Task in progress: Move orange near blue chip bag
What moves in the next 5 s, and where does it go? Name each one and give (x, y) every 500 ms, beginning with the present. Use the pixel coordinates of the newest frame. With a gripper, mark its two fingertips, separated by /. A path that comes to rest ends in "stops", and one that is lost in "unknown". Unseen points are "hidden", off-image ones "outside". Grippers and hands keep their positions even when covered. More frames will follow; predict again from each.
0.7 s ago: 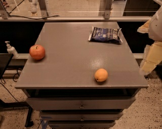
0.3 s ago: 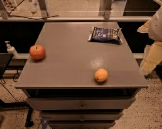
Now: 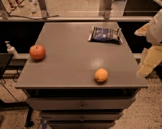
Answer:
orange: (101, 75) (101, 75) (101, 75) (101, 75) (101, 74) (102, 73) (102, 72) (104, 68) (107, 64) (108, 59) (109, 48)
robot gripper: (138, 75)/(135, 33) (125, 80)/(125, 41) (115, 83)/(118, 47) (108, 85)/(113, 52) (104, 84)/(109, 57) (102, 81)/(105, 61) (99, 77)/(102, 66) (102, 74)/(105, 63) (104, 70)/(107, 59) (105, 65)/(108, 54) (107, 54)/(110, 44)

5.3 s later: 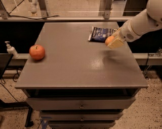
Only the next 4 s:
robot gripper: (108, 46)/(111, 37) (109, 44)/(112, 35) (109, 45)/(112, 37) (109, 46)/(112, 37) (109, 45)/(112, 37) (109, 47)/(113, 35) (108, 53)/(116, 29) (115, 51)/(125, 27) (123, 51)/(133, 26)

